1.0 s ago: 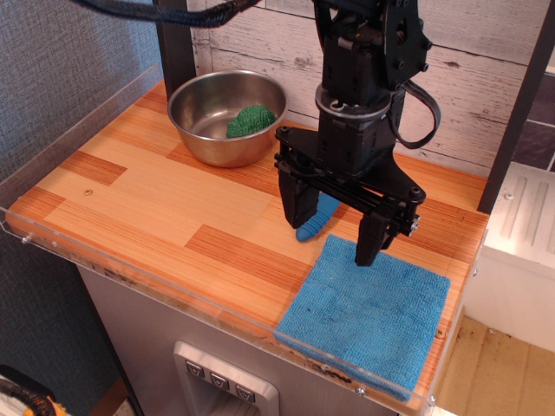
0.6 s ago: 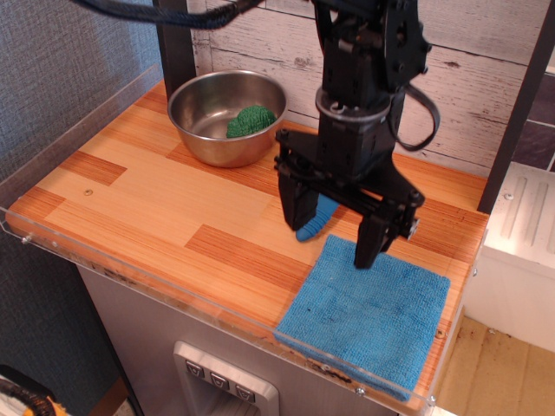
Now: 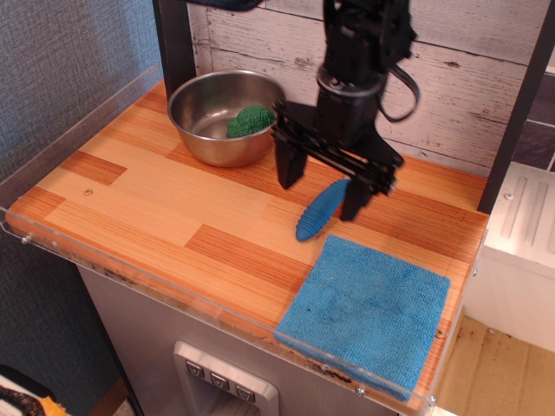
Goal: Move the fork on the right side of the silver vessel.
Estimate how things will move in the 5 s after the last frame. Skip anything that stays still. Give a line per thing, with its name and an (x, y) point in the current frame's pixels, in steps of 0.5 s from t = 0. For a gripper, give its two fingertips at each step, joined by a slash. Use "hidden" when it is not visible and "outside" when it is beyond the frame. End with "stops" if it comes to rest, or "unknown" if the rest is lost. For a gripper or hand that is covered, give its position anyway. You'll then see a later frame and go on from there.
blue-handled fork: (333, 196) (333, 196) (333, 196) (331, 193) (269, 163) (142, 141) (76, 147) (94, 152) (112, 156) (121, 164) (121, 165)
black robot gripper: (287, 185)/(348, 218) (279, 190)/(335, 213) (308, 199)/(350, 212) (317, 192)/(346, 204) (256, 160)/(286, 172) (132, 135)/(162, 148) (66, 144)/(95, 156) (84, 150)/(110, 161) (102, 156)/(126, 166) (84, 149)/(124, 165) (66, 117)/(121, 137)

